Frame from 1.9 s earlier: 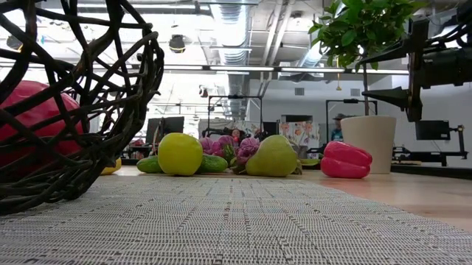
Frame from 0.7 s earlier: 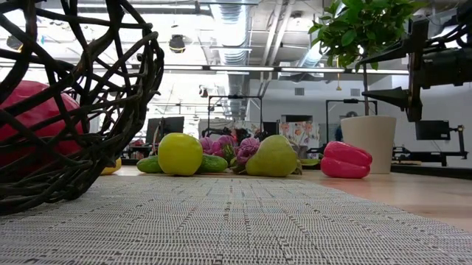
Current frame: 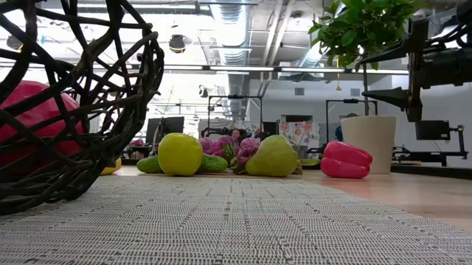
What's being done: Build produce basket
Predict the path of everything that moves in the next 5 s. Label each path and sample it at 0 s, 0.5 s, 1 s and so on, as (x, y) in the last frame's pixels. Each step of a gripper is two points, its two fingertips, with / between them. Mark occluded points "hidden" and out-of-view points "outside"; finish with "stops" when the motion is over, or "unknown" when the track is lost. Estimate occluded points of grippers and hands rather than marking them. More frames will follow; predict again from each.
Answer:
red-orange mango: hidden (38, 15) (32, 33) (26, 52) (20, 71) (17, 97) (14, 122) (15, 139) (19, 142) stops
round crimson fruit: (28, 129) (28, 129) (23, 130) (17, 131) (14, 132) (15, 131) (17, 129) (19, 128) stops
robot's left gripper: outside outside outside outside outside outside (46, 61)/(77, 31) (121, 58)/(147, 25) (181, 77)/(200, 54) (206, 109)/(220, 97) (209, 148)/(221, 149)

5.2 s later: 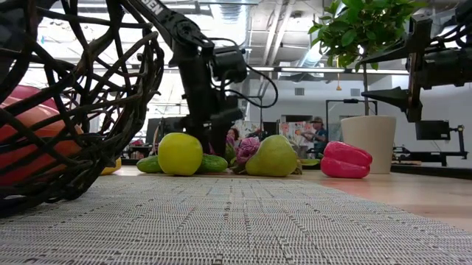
purple grape bunch: (223, 152) (232, 145) (240, 138) (257, 94) (239, 34) hidden hidden hidden (31, 53) (35, 59) (69, 103)
robot's left gripper: (207, 158)/(220, 160) (213, 159)/(215, 159) (238, 134)/(238, 134) (264, 74)/(264, 74) (251, 3)/(251, 3) outside outside outside outside outside (71, 46)/outside

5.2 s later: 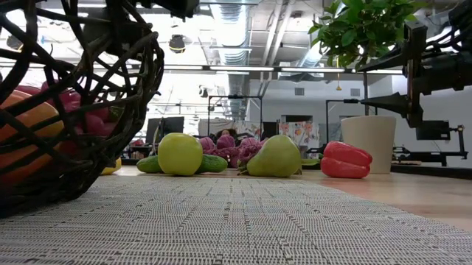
yellow-green apple: (180, 154) (180, 154) (180, 154) (178, 154) (187, 141) (229, 88) hidden hidden hidden hidden hidden
robot's left gripper: (86, 45)/outside (195, 90)/(200, 76) (186, 134)/(188, 129) (177, 153)/(176, 153) (177, 152)/(182, 147) (243, 68)/(254, 40) outside outside outside outside outside

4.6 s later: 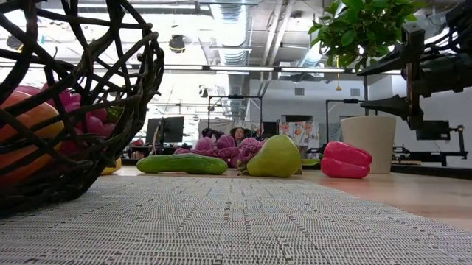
green pear: (276, 158) (276, 158) (276, 158) (276, 158) (276, 158) (276, 158) (276, 158) (276, 158) (276, 158) (279, 147) (293, 97)
robot's left gripper: outside outside outside outside outside outside (38, 25)/outside (213, 75)/(229, 55) (262, 124)/(277, 116) (279, 149)/(291, 151) (272, 158)/(284, 159)

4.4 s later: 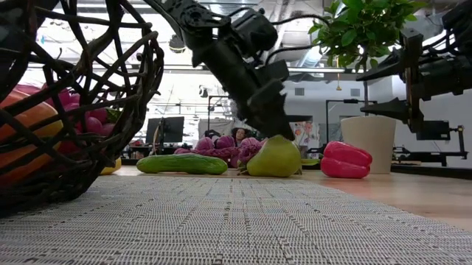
green pear: (276, 158) (290, 107) (304, 56) (319, 5) hidden hidden hidden hidden hidden hidden hidden
robot's left gripper: (278, 141)/(291, 143) (273, 157)/(285, 159) (274, 148)/(291, 142) (316, 18)/outside outside outside outside outside outside outside outside

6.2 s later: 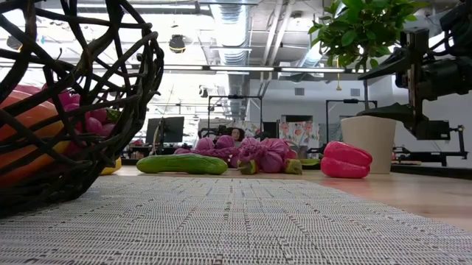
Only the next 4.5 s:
robot's left gripper: outside outside outside outside (218, 44)/(232, 23) (248, 105)/(267, 100) (270, 132)/(293, 121) (270, 110)/(292, 105) (275, 133)/(295, 133) (266, 141)/(281, 144)

